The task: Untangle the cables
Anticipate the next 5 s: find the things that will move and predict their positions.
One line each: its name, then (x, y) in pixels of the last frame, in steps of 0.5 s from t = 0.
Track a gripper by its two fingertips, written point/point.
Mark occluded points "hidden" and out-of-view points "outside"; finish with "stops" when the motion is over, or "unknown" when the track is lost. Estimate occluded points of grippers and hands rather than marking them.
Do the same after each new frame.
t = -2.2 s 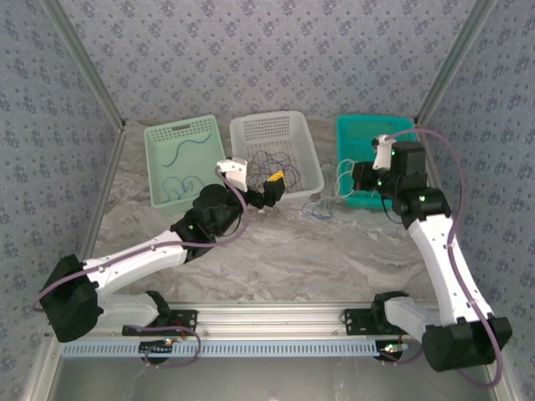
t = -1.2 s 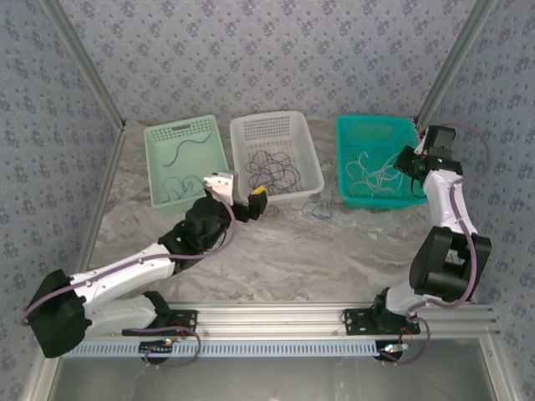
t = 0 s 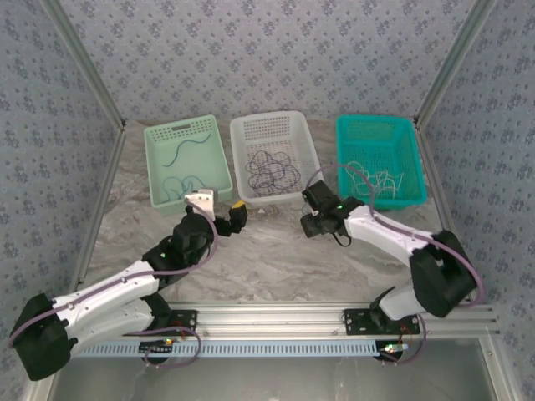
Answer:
blue cable: (318, 210) hidden hidden hidden hidden hidden hidden hidden hidden hidden (287, 211)
robot's left gripper: (211, 199)/(241, 202) (208, 202)/(237, 205) (205, 205)/(234, 207) (204, 205)/(233, 207) (204, 205)/(232, 206) (204, 205)/(232, 206) (204, 207)/(232, 208) stops
robot's right gripper: (310, 225)/(327, 219) (309, 227)/(326, 217) (308, 225)/(323, 217) (312, 223)/(319, 219) (309, 229)/(310, 228) (306, 221)/(323, 215) (305, 221)/(325, 216) (302, 223)/(321, 218) (295, 233)/(308, 228) (302, 237)/(303, 237) (285, 229)/(286, 229)

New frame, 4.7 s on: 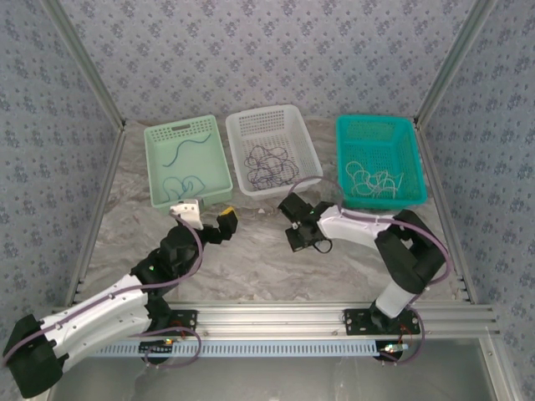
blue cable: hidden (287, 211) (287, 208) (287, 207) (286, 208) (287, 208) (295, 206) (289, 205) (283, 204) (278, 203) (276, 203)
robot's left gripper: (203, 207)/(231, 208) (215, 210)/(242, 214) (249, 207)/(271, 220) (257, 209)/(275, 232) (267, 206)/(282, 232) (280, 218)/(283, 225) (280, 218)/(280, 219) (270, 201)/(271, 201) (282, 204)/(283, 204) (273, 200)/(273, 200) (262, 196)/(262, 196)
robot's right gripper: (300, 240)/(300, 240) (283, 219)/(284, 219) (283, 211)/(283, 211) (286, 209)/(286, 209) (286, 210)/(286, 210) (286, 211)/(286, 211) (296, 205)/(296, 205) (327, 207)/(327, 207) (343, 207)/(343, 208) (333, 201)/(351, 209) (300, 226)/(325, 216)

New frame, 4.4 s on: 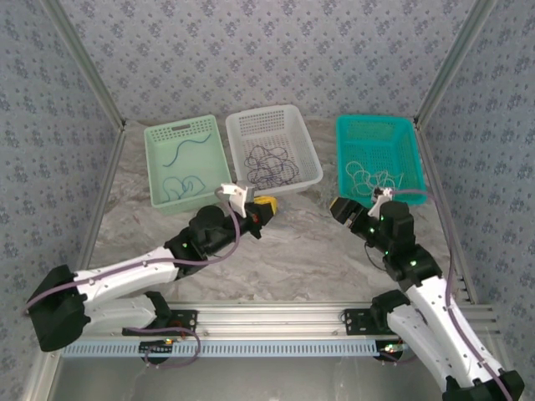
blue cable: (278, 203) (276, 203) (274, 203) (273, 203) (275, 200) (278, 197) (257, 193) (220, 183) (190, 159) (186, 149) (190, 159)
robot's left gripper: (274, 200)/(275, 200) (262, 196)/(262, 196) (264, 193)/(264, 194) (266, 194)/(266, 194) (272, 194)/(273, 195) (273, 191)/(274, 191) (230, 172)/(231, 172) (201, 163)/(202, 163) (182, 141)/(183, 141) (169, 133)/(170, 133) (177, 141)/(178, 141)
robot's right gripper: (333, 202)/(348, 212) (304, 225)/(329, 216) (286, 226)/(311, 214) (278, 221)/(303, 209) (271, 221)/(294, 210) (278, 218)/(282, 215) (283, 228)/(283, 228) (275, 237)/(280, 234) (278, 221)/(301, 211) (295, 226)/(319, 219) (300, 227)/(325, 220)

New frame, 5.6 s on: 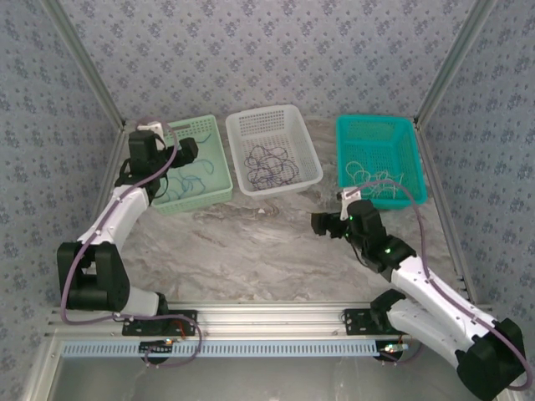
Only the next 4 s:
blue cable: (195, 171) (195, 171) (195, 172) (195, 177) (196, 180) (196, 180) (196, 181) (196, 190) (195, 191)
light green basket: (187, 164) (187, 164) (188, 165) (189, 170) (189, 172) (189, 172) (190, 174) (188, 181) (187, 182)
robot's left gripper: (164, 151)/(191, 143) (178, 163)/(199, 158) (197, 185)/(208, 183) (197, 193)/(206, 191) (191, 192)/(207, 189) (172, 181)/(200, 180) (171, 187)/(199, 190) (158, 195)/(186, 196) (158, 192)/(185, 192)
robot's right gripper: (316, 213)/(343, 210) (351, 177)/(378, 181) (345, 183)/(370, 187) (346, 184)/(371, 189) (361, 170)/(387, 176) (363, 176)/(389, 180) (364, 179)/(391, 182) (363, 180)/(389, 183) (360, 181)/(389, 183)

